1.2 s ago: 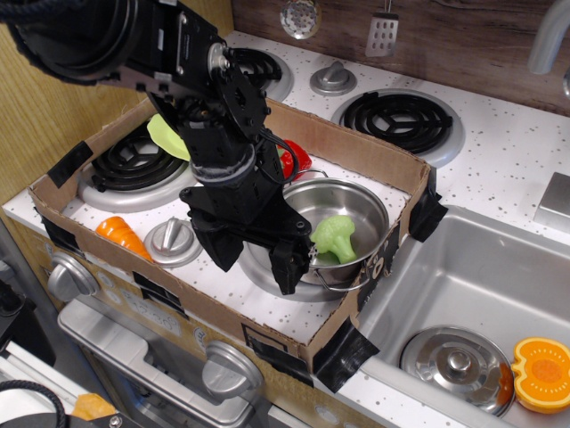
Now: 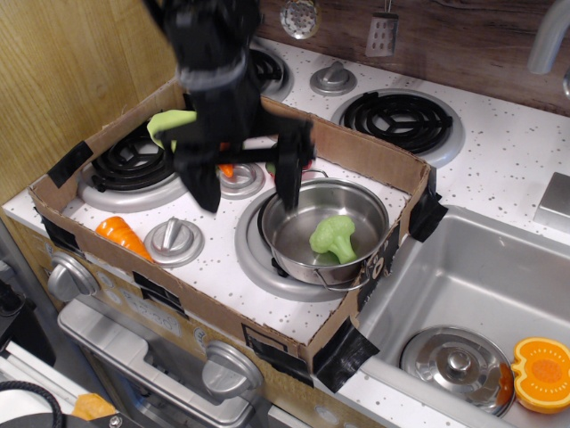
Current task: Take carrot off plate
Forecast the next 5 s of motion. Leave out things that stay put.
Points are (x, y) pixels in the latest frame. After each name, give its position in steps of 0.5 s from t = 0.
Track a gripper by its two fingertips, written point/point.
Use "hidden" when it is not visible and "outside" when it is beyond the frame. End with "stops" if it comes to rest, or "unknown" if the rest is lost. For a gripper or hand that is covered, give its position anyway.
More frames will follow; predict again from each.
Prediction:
orange carrot with green stem: (215, 136) (215, 136) (215, 136) (215, 136) (215, 136) (217, 137) (220, 139) (217, 132) (225, 112) (233, 163) (241, 214)
black gripper: (211, 210)/(289, 208) (222, 162)/(295, 159) (232, 113)/(300, 110) (212, 115)/(276, 117) (195, 118)/(255, 120) (192, 126)/(247, 128) (197, 134)/(242, 135) (195, 129)/(234, 130) (198, 110)/(240, 112) (199, 163)/(242, 158) (200, 216)/(244, 204)

